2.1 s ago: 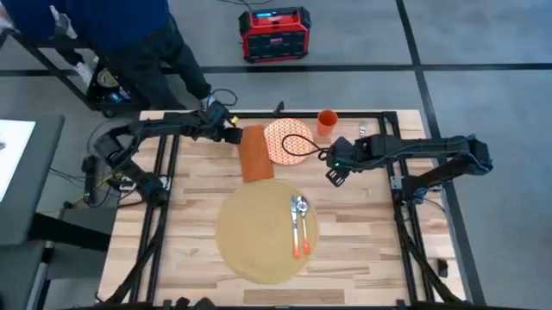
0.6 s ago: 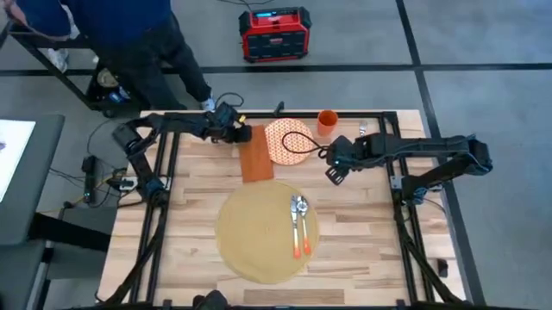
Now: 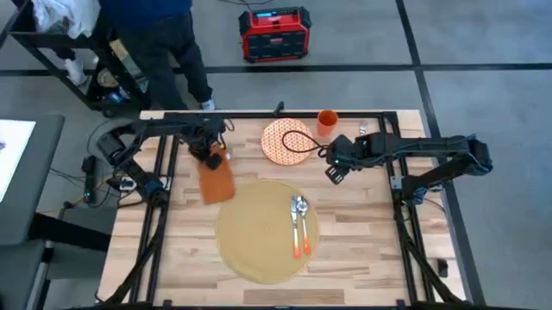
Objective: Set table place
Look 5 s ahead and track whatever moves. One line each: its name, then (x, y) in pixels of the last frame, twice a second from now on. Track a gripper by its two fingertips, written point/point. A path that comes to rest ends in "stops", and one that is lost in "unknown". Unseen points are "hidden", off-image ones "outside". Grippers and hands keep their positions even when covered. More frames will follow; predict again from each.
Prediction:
folded orange-brown napkin: (215, 174) (195, 204) (202, 206) (206, 206) (207, 204) (207, 203) (206, 205) (203, 211) (200, 217) (198, 220) (197, 220)
left gripper: (212, 156)/(215, 154) (207, 181)/(210, 179) (213, 181)/(216, 179) (214, 183)/(220, 179) (205, 195)/(215, 187) (194, 216)/(205, 209) (188, 229)/(198, 224) (188, 235)/(195, 231) (187, 241)/(193, 239) stops

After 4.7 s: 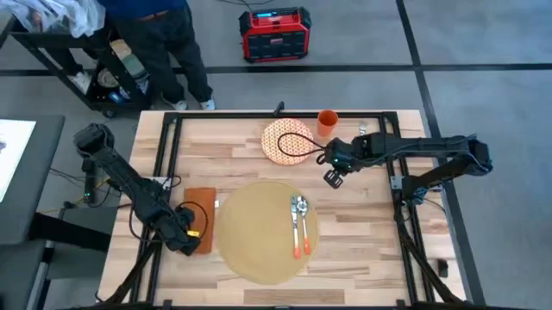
orange cup: (327, 122) (327, 122) (327, 122) (327, 122) (327, 122) (327, 122) (325, 122) (324, 127) (331, 144) (330, 165) (323, 175)
left gripper: (185, 246)/(191, 244) (183, 240)/(192, 236) (196, 227)/(202, 223) (202, 214)/(207, 210) (206, 202)/(211, 197) (210, 187)/(215, 181) (214, 157)/(218, 151) (216, 145)/(219, 139) stops
right gripper: (333, 177)/(338, 179) (332, 172)/(337, 175) (332, 171)/(337, 173) (332, 166)/(338, 169) (331, 160)/(338, 164) (330, 152)/(338, 156) (323, 133)/(331, 136) (321, 130)/(327, 132) (328, 145)/(332, 148) (326, 165)/(330, 167) (318, 174)/(323, 175)

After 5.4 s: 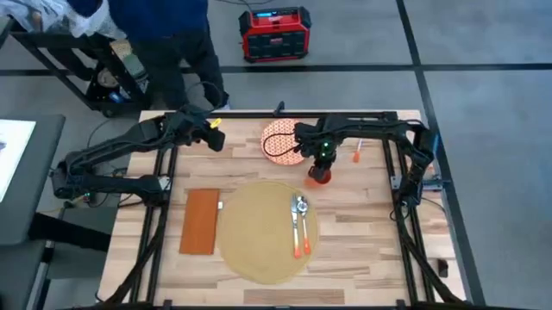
left gripper: (216, 146)/(219, 141) (218, 144)/(221, 138) (226, 139)/(229, 133) (240, 136)/(243, 131) (254, 134)/(256, 130) (260, 141)/(260, 133) (262, 144)/(261, 135) (262, 144)/(261, 135) (266, 142)/(264, 133) (267, 144)/(267, 135) (269, 144)/(268, 137)
right gripper: (314, 176)/(318, 177) (308, 169)/(316, 172) (304, 154)/(312, 158) (306, 137)/(313, 141) (307, 120)/(313, 124) (308, 123)/(313, 127) (320, 128)/(325, 133) (314, 133)/(317, 130) (310, 130)/(315, 127) (308, 139)/(311, 134) (301, 139)/(303, 134)

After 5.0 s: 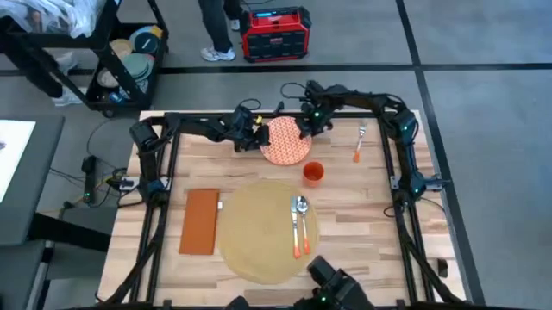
orange patterned plate: (285, 140) (287, 139) (289, 137) (289, 135) (285, 129) (279, 127) (275, 140) (268, 167) (262, 190) (261, 209) (258, 222)
left gripper: (269, 144)/(268, 137) (271, 140)/(270, 136) (272, 137)/(271, 134) (271, 135)/(271, 131) (265, 128)/(265, 125) (257, 128)/(257, 125) (252, 146)/(253, 143) (245, 178)/(246, 175) (238, 202)/(240, 198) (236, 221)/(238, 218) (234, 233)/(236, 231)
right gripper: (301, 139)/(303, 134) (298, 141)/(300, 138) (299, 139)/(301, 137) (300, 138)/(302, 135) (299, 133)/(301, 131) (294, 131)/(296, 129) (290, 141)/(293, 140) (283, 165)/(286, 163) (279, 186)/(282, 185) (279, 203)/(281, 202) (276, 216)/(279, 214)

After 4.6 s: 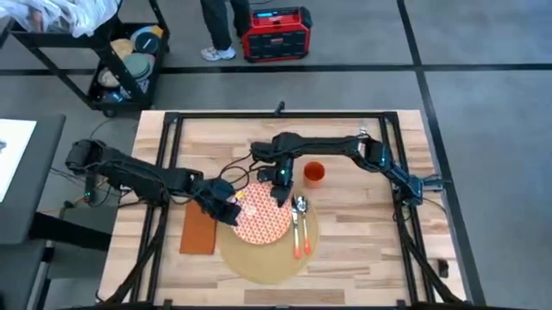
orange patterned plate: (260, 213) (258, 225) (260, 228) (254, 232) (252, 228) stops
orange-handled fork: (360, 142) (360, 142) (360, 142) (360, 142) (360, 142) (360, 142) (360, 142) (360, 142) (360, 142) (360, 142) (341, 140)
left gripper: (236, 225)/(238, 222) (233, 236)/(235, 233) (235, 239)/(237, 235) (231, 239)/(235, 235) (228, 236)/(233, 232) (231, 219)/(237, 213) (239, 191)/(245, 185) (242, 178)/(247, 172) (239, 174)/(245, 168) (237, 170)/(242, 164) (241, 161)/(245, 155)
right gripper: (279, 207)/(281, 205) (276, 218)/(278, 216) (278, 220)/(280, 219) (275, 218)/(279, 214) (273, 216)/(278, 213) (276, 196)/(283, 195) (304, 156)/(313, 159) (338, 139)/(347, 142) (346, 140)/(353, 143) (353, 142)/(360, 144) (338, 141)/(344, 141)

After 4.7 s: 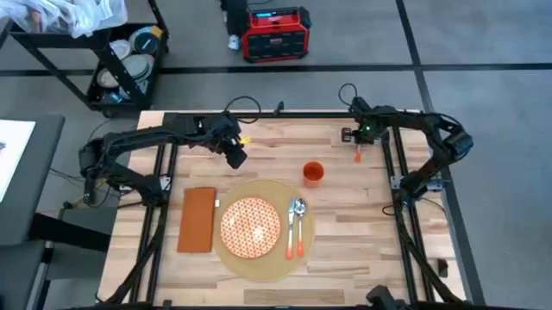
orange-handled fork: (360, 142) (328, 139) (297, 135) (277, 133) (274, 132) stops
left gripper: (235, 169)/(241, 163) (244, 155)/(248, 150) (253, 142)/(255, 138) (258, 132)/(259, 128) (260, 130)/(260, 121) (261, 127)/(260, 115) (265, 127)/(263, 116) (263, 123)/(262, 116) stops
right gripper: (356, 143)/(362, 144) (326, 139)/(331, 140) (296, 136)/(300, 135) (276, 133)/(280, 132) (273, 132)/(276, 131) stops

